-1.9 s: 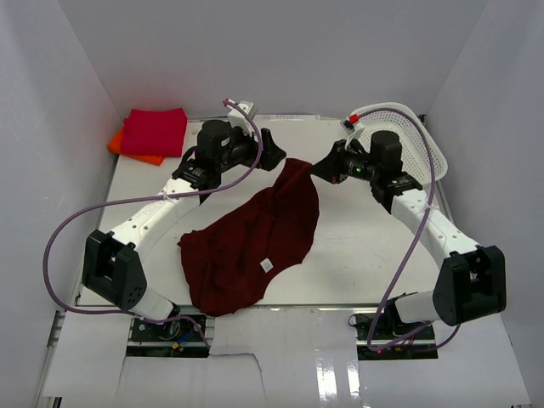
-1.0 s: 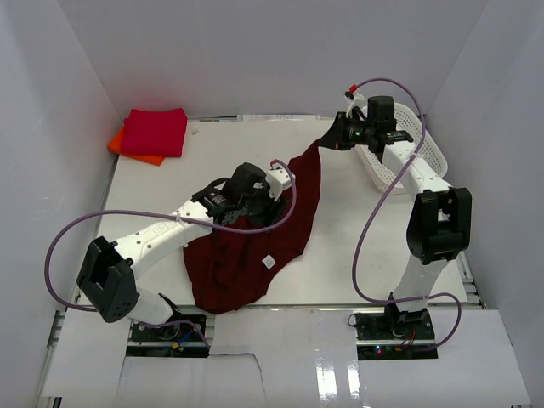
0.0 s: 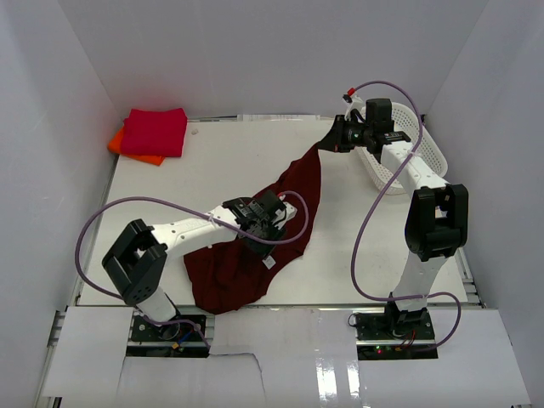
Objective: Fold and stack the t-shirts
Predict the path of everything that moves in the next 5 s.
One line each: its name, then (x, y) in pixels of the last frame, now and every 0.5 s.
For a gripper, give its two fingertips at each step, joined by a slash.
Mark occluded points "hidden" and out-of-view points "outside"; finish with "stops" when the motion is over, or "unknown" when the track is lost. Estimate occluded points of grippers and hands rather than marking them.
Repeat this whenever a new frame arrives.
dark red t-shirt: (253, 239) (253, 239) (256, 233) (260, 224) (259, 217) (257, 214) stops
robot's left gripper: (256, 247)/(267, 256) (259, 251)/(263, 254) (260, 246)/(260, 246) (247, 193)/(247, 193) (213, 189)/(213, 189) (187, 182)/(209, 174) (222, 163)/(241, 167) (243, 183)/(256, 193) (243, 188)/(253, 199) (248, 189)/(249, 190) (221, 170)/(221, 170)
robot's right gripper: (318, 146)/(318, 146) (318, 146)/(318, 146) (319, 145)/(319, 145) (321, 147)/(321, 147) (323, 150)/(323, 150) (323, 150)/(323, 150) (323, 150)/(323, 150) (322, 152)/(322, 152) (321, 155)/(321, 155) stops

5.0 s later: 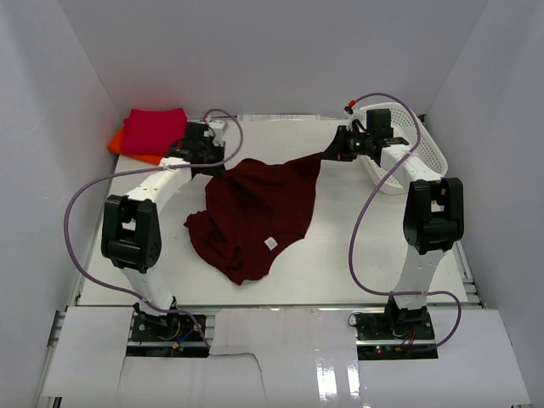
robot's left gripper: (226, 171)/(226, 171) (220, 178)/(226, 177) (228, 178)/(232, 177) (222, 180)/(229, 179) (226, 180)/(234, 181) (238, 159)/(248, 167) (249, 171)/(254, 184) (242, 175)/(246, 188) (234, 174)/(238, 184) (232, 181)/(232, 181) (218, 166)/(218, 166)

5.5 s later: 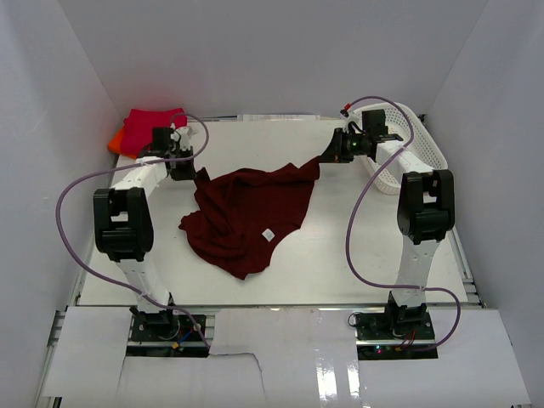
dark red t-shirt: (249, 213) (248, 213) (251, 207) (259, 180) (266, 155) (289, 143) (303, 156) (298, 185) (295, 214) (310, 247) (288, 243)
robot's left gripper: (196, 177)/(196, 177) (179, 198)/(179, 198) (172, 175)/(172, 175) (172, 139)/(172, 139) (166, 116)/(166, 116) (193, 111)/(193, 111) (179, 128)/(179, 128) (163, 168)/(163, 168) (123, 169)/(123, 169) (109, 191)/(109, 191) (120, 188)/(120, 188)
robot's right gripper: (319, 160)/(319, 160) (319, 161)/(319, 161) (325, 151)/(325, 151) (332, 99)/(332, 99) (364, 75)/(364, 75) (383, 71)/(383, 71) (449, 89)/(449, 89) (437, 133)/(437, 133) (525, 148)/(525, 148) (542, 168)/(542, 168) (412, 100)/(412, 100)

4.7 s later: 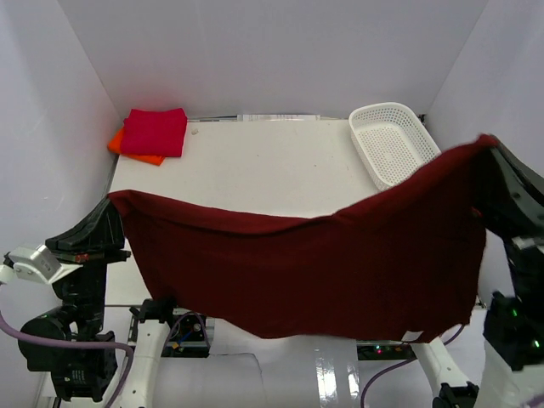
dark red t-shirt: (314, 257) (277, 237) (275, 234) (272, 236) (272, 231) (263, 228) stops
robot's left gripper: (112, 190)/(112, 190) (135, 181)/(135, 181) (176, 180)/(176, 180) (193, 176)/(193, 176) (189, 169)/(189, 169) (177, 172)/(177, 172) (176, 171)/(180, 168) (167, 165)/(173, 160) (170, 161)/(177, 157) (176, 160)/(186, 156) (181, 160)/(188, 158)
robot's right gripper: (487, 127)/(487, 127) (395, 95)/(395, 95) (351, 124)/(351, 124) (333, 145)/(333, 145) (332, 133)/(332, 133) (326, 133)/(326, 133) (321, 136)/(321, 136) (319, 133)/(319, 133) stops

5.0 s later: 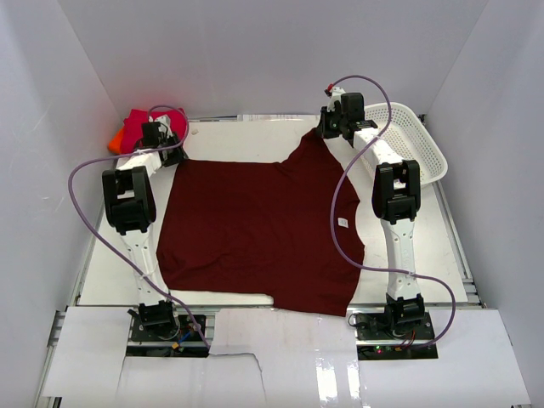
robot's right gripper: (317, 132)/(317, 132) (317, 135)/(317, 135) (318, 142)/(318, 142) (320, 132)/(320, 132) (325, 141)/(325, 141) (330, 137)/(330, 137) (339, 141)/(339, 141) (341, 146)/(341, 146) (342, 152)/(342, 152) (341, 154)/(341, 154) (341, 160)/(341, 160)

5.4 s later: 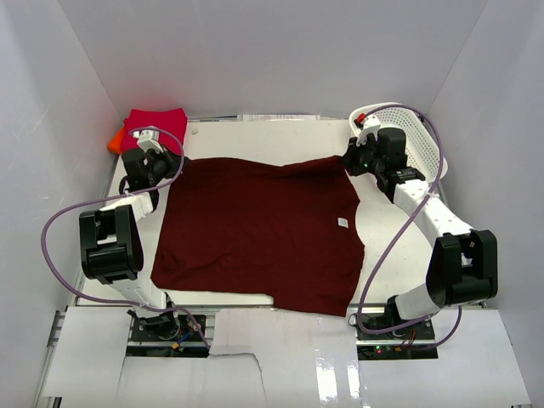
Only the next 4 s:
dark red t-shirt: (260, 229) (260, 230) (261, 231) (261, 231) (261, 234) (261, 238) stops
robot's left gripper: (187, 158)/(187, 158) (188, 163)/(188, 163) (189, 169)/(189, 169) (186, 168)/(186, 168) (180, 165)/(180, 165) (176, 171)/(176, 171) (174, 174)/(174, 174) (174, 175)/(174, 175) (175, 179)/(175, 179)
robot's right gripper: (341, 160)/(341, 160) (340, 161)/(340, 161) (339, 163)/(339, 163) (340, 165)/(340, 165) (346, 170)/(346, 170) (345, 184)/(345, 184) (348, 191)/(348, 191) (349, 195)/(349, 195) (348, 203)/(348, 203)

